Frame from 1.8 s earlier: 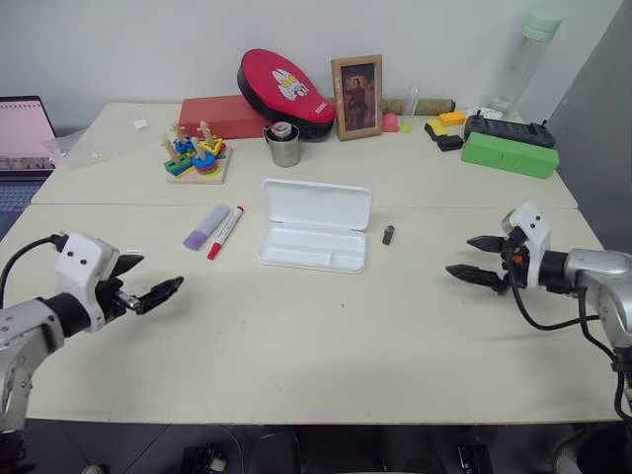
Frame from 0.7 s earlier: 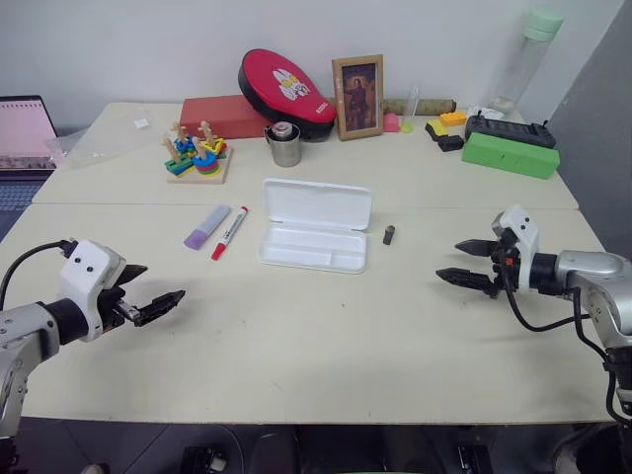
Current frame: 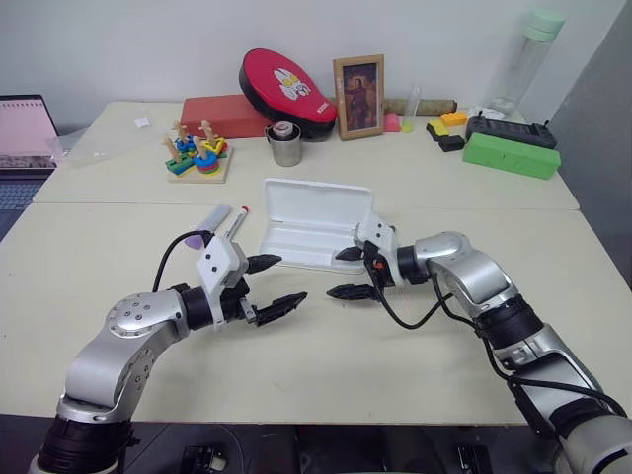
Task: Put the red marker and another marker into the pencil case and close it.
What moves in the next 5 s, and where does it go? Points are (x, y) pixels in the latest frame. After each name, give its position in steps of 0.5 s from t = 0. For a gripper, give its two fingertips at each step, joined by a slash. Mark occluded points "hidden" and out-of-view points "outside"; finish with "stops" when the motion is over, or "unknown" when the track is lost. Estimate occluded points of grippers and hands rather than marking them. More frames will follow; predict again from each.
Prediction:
white plastic pencil case: (316, 225) (319, 227) (308, 253) (303, 265) stops
red and white marker: (229, 233) (229, 233) (229, 233) (229, 233) (229, 233) (230, 233) (234, 233) (239, 233) (264, 211) (293, 184) (304, 260)
left gripper: (282, 258)/(307, 293) (280, 261)/(307, 295) (273, 264)/(301, 297) (253, 262)/(283, 289) (222, 257)/(257, 276) (208, 251)/(241, 263) (219, 247)/(242, 256) (231, 244)/(243, 249) (246, 222)/(256, 229) (263, 195)/(272, 205) (280, 256)/(283, 269)
right gripper: (335, 257)/(326, 292) (335, 266)/(330, 281) (331, 292)/(329, 302) (328, 279)/(325, 297) (324, 240)/(317, 274) (325, 210)/(315, 254) (331, 192)/(317, 233) (337, 175)/(318, 213) (355, 175)/(339, 216) (378, 176)/(364, 220) (386, 191)/(373, 235)

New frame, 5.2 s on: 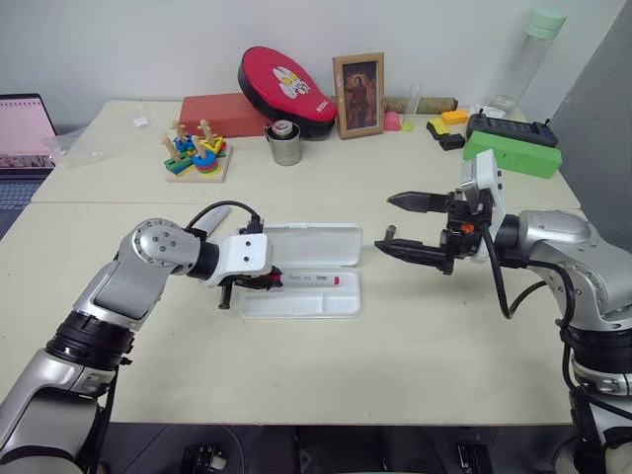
purple highlighter marker: (207, 227) (207, 227) (207, 227) (207, 227) (225, 191) (248, 146) (317, 218) (286, 301) stops
left gripper: (282, 272)/(283, 284) (286, 267)/(287, 295) (187, 163)/(229, 183) (170, 235)/(208, 243) (198, 203)/(229, 212) (222, 161)/(247, 173) (290, 218)/(300, 239) (269, 288)/(270, 310) (268, 291)/(267, 315) (294, 243)/(303, 289) (317, 195)/(346, 228)
right gripper: (387, 199)/(374, 244) (385, 199)/(371, 243) (359, 156)/(346, 200) (338, 162)/(323, 206) (349, 163)/(336, 209) (362, 163)/(351, 213) (389, 185)/(379, 235) (379, 233)/(370, 282) (376, 235)/(367, 284) (380, 223)/(364, 265) (391, 225)/(368, 244)

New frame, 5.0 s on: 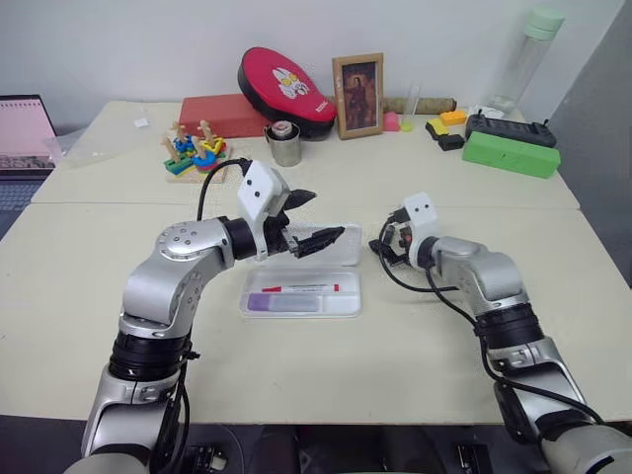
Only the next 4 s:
white plastic pencil case: (301, 270) (301, 270) (301, 270) (301, 270) (301, 270) (301, 270) (301, 270) (295, 275) (292, 292)
small dark eraser: (388, 235) (388, 235) (402, 226) (339, 291) (345, 296) (340, 303) (340, 303) (340, 303) hidden
left gripper: (317, 195)/(346, 228) (321, 195)/(350, 228) (305, 212)/(328, 253) (299, 256)/(308, 304) (300, 261)/(308, 310) (295, 246)/(310, 292) (231, 203)/(268, 232) (221, 213)/(257, 244) (236, 261)/(260, 303)
right gripper: (391, 225)/(368, 244) (385, 231)/(371, 238) (400, 221)/(394, 227) (331, 284)/(330, 294) (338, 288)/(336, 298) (339, 262)/(328, 303) (339, 165)/(322, 181) (317, 214)/(310, 219) (313, 285)/(310, 291)

